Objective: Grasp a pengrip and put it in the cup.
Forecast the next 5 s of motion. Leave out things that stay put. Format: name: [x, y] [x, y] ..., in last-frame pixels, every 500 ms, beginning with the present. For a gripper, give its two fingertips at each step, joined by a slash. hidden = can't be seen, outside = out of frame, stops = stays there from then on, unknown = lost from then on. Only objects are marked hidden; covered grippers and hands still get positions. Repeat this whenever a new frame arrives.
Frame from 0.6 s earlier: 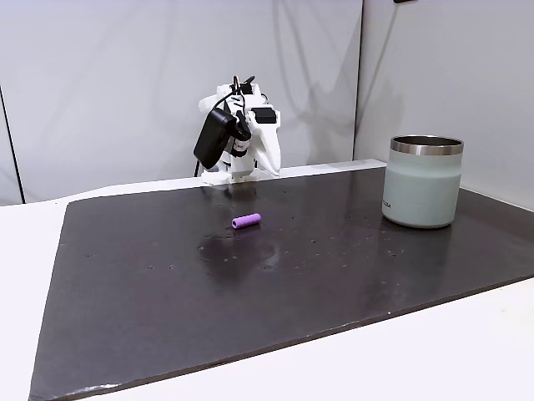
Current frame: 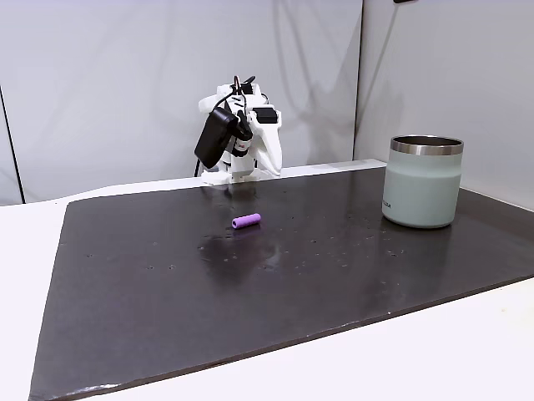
purple pen grip: [246, 221] [246, 221] [246, 221] [246, 221] [246, 221] [245, 220] [244, 219] [262, 191] [330, 121] [372, 110] [413, 107]
white robot gripper: [275, 174]/[279, 175] [261, 181]/[265, 181] [247, 189]/[251, 188] [235, 196]/[241, 195] [235, 203]/[247, 202] [235, 212]/[245, 214] [235, 218]/[239, 221] [254, 191]/[258, 194] [321, 122]/[327, 121] [363, 114]/[370, 111] [406, 111]/[413, 107]

